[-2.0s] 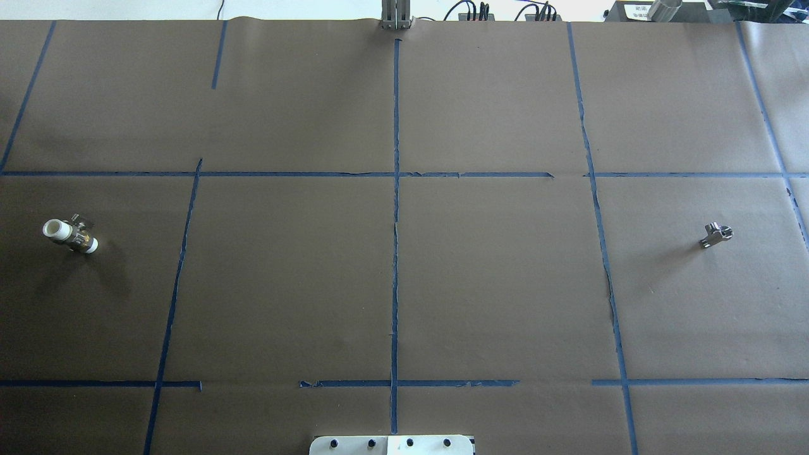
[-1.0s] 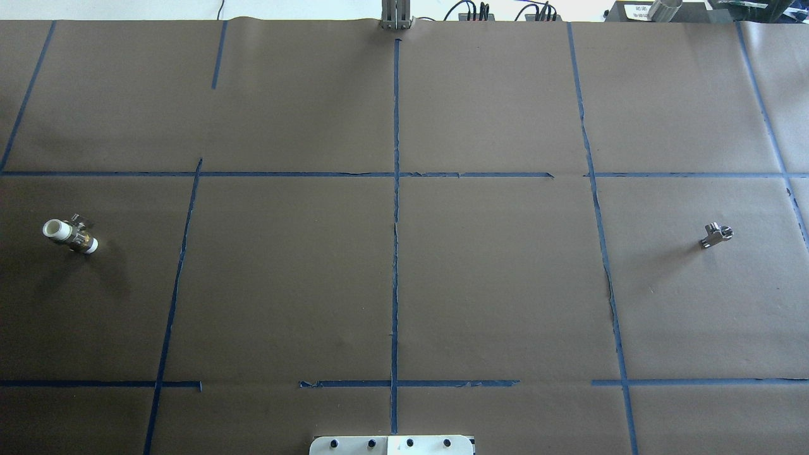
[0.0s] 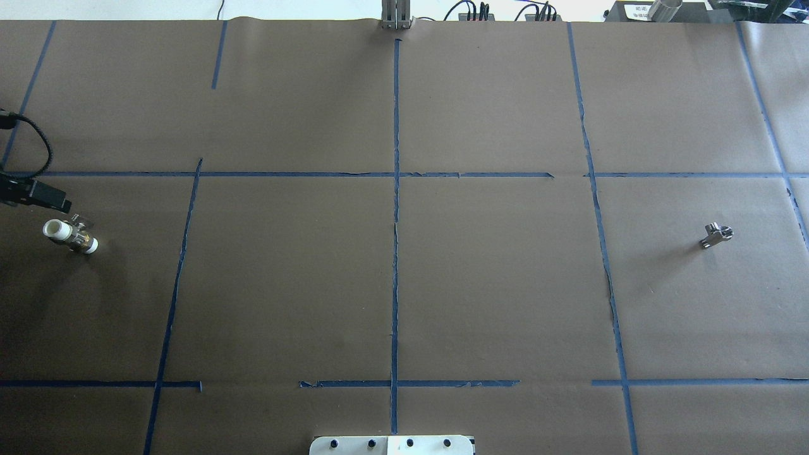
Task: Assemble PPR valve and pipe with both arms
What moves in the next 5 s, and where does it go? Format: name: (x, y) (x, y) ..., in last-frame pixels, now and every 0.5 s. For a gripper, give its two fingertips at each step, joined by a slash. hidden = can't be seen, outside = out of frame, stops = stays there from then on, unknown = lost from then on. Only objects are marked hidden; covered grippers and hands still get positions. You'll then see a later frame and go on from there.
white PPR valve with brass body: (72, 235) (72, 235) (72, 235) (72, 235) (83, 228) (113, 212) (238, 231) (344, 235) (392, 240) stops
robot's left gripper: (20, 200)/(67, 206) (39, 214)/(86, 220) (41, 224)/(87, 230) (55, 228)/(83, 232) (62, 225)/(85, 228) (102, 204)/(126, 206) (224, 221)/(250, 219) (337, 228)/(363, 224) (386, 234)/(410, 230) (386, 238)/(409, 234) (380, 238)/(408, 234)

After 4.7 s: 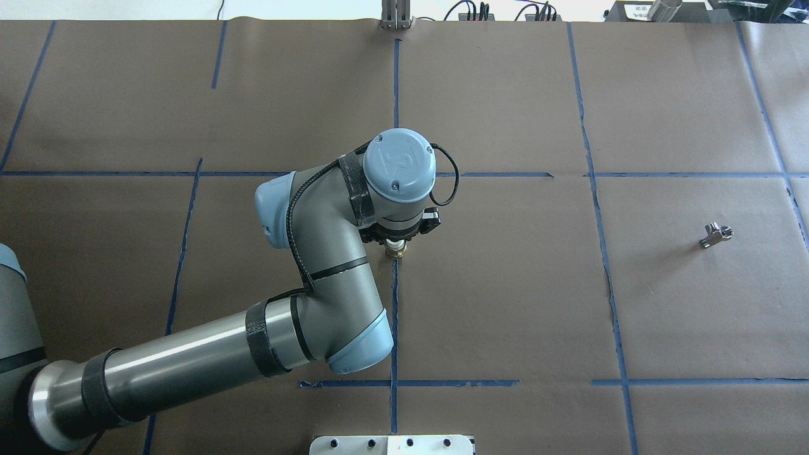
robot's left gripper: (385, 238)/(408, 235) (374, 236)/(412, 231) (368, 229)/(419, 223) (283, 214)/(336, 217) (109, 171)/(159, 189) outside outside outside outside stops
robot's right gripper: outside outside outside outside outside outside outside (797, 215)/outside (748, 232)/(790, 222) (716, 234)/(756, 222) (704, 240)/(743, 226)

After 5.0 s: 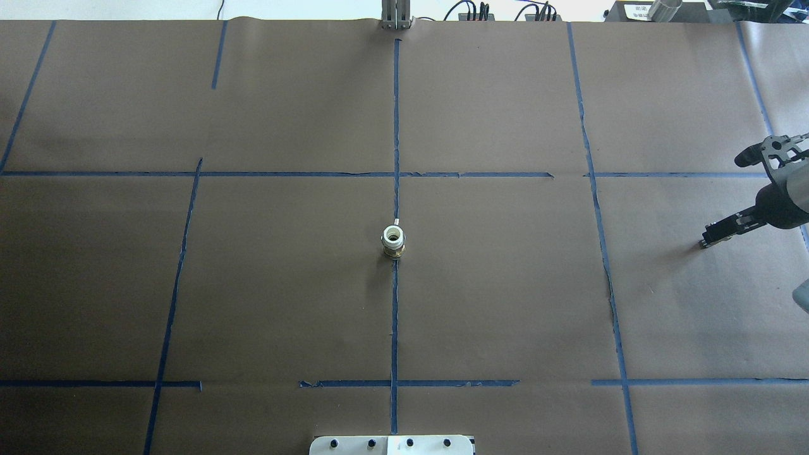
small metal pipe fitting: (715, 235) (715, 235) (713, 235) (711, 214) (659, 188) (570, 187) (474, 207) (422, 229) (401, 222) (393, 222) (393, 226)
robot's right gripper: (704, 240)/(743, 226) (700, 244)/(738, 230) (706, 238)/(721, 232) (708, 220)/(720, 217) (655, 185)/(669, 185) (545, 188)/(560, 190) (455, 205)/(469, 211) (417, 223)/(431, 231) (397, 217)/(409, 226) (389, 215)/(402, 225) (389, 220)/(402, 229)

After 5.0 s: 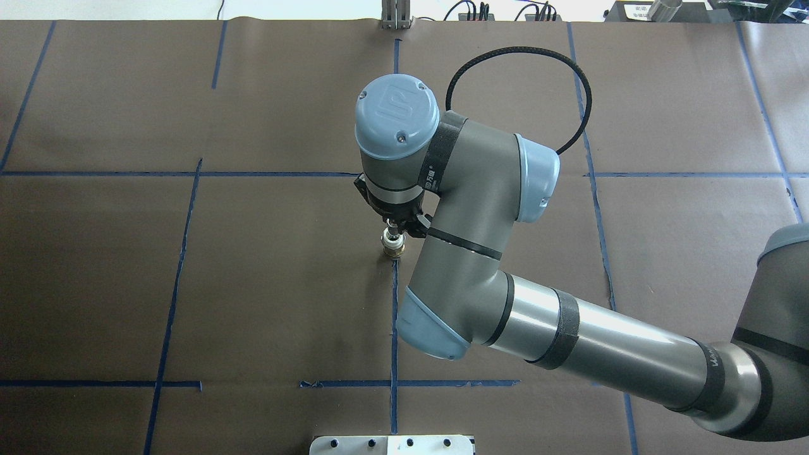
robot's right gripper: (389, 220)/(402, 229) (390, 223)/(402, 232) (389, 225)/(401, 234) (389, 228)/(401, 237) (383, 224)/(408, 241) (375, 208)/(420, 233) (420, 153)/(470, 174) (558, 92)/(616, 101) (751, 114)/(806, 106) outside outside

